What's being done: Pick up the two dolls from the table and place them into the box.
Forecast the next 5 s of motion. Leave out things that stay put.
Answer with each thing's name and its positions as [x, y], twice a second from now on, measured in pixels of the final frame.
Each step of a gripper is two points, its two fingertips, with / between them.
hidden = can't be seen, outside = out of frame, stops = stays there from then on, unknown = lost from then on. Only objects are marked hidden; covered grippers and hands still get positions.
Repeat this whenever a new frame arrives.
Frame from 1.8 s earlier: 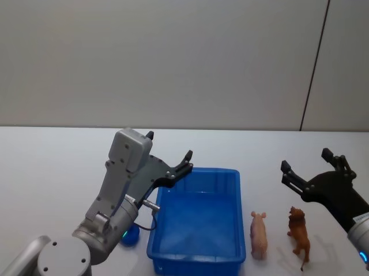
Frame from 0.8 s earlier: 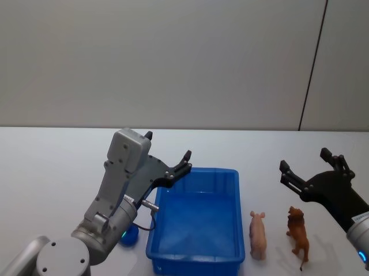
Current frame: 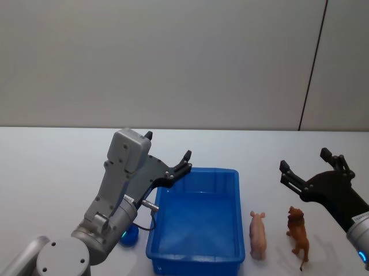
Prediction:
brown toy lion: [298, 234] [298, 234] [298, 234] [298, 234] [298, 234] [298, 233] [296, 223] [282, 199] [248, 184] [201, 196] [176, 218]
robot's right gripper: [282, 166]/[320, 154] [284, 171]/[321, 160] [284, 192]/[321, 182] [283, 215]/[319, 206] [282, 231]/[317, 224] [288, 239]/[307, 235] [290, 232]/[302, 229] [276, 205]/[288, 202] [241, 190]/[252, 185] [204, 194]/[222, 184] [198, 197]/[228, 182]

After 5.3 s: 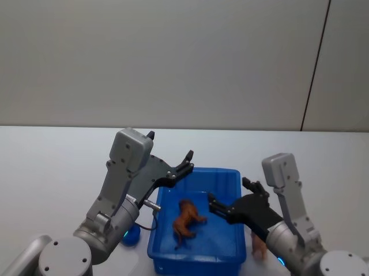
pink toy pig: [258, 235] [258, 235] [258, 235] [258, 235] [258, 235] [260, 233] [263, 228] [257, 208] [233, 209] [200, 231] [193, 235]
robot's right gripper: [209, 198]/[241, 183] [232, 208]/[266, 194] [243, 222]/[278, 209] [247, 237]/[282, 223] [243, 243]/[277, 229] [248, 241]/[270, 231] [257, 238]/[270, 233] [251, 215]/[265, 210] [225, 190]/[238, 185] [203, 192]/[228, 180] [211, 189]/[245, 174]

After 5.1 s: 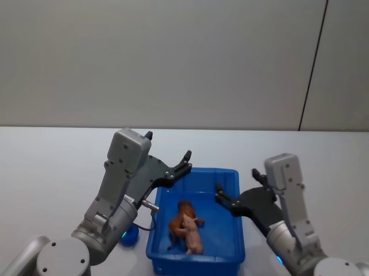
blue rubber duck: [127, 232] [127, 232] [127, 232] [127, 232] [127, 232] [127, 232] [127, 232] [127, 232] [127, 232] [125, 227] [133, 210]
robot's left gripper: [149, 133]/[186, 151] [149, 133]/[186, 151] [146, 135]/[183, 152] [126, 147]/[163, 160] [108, 170]/[144, 182] [101, 192]/[134, 203] [102, 200]/[134, 212] [106, 208]/[137, 219] [114, 216]/[132, 222] [119, 216]/[128, 220] [128, 198]/[134, 200]
robot's right gripper: [217, 188]/[251, 174] [250, 190]/[287, 179] [262, 193]/[300, 183] [266, 194]/[304, 185] stops

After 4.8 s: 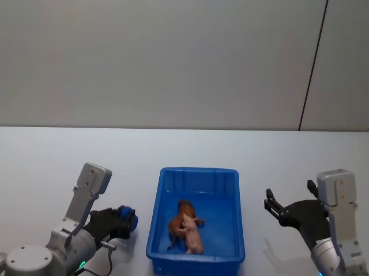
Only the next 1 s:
blue rubber duck: [127, 220] [143, 195] [173, 202]
robot's left gripper: [123, 208]/[130, 211] [141, 183]/[146, 185] [170, 176]/[176, 179]

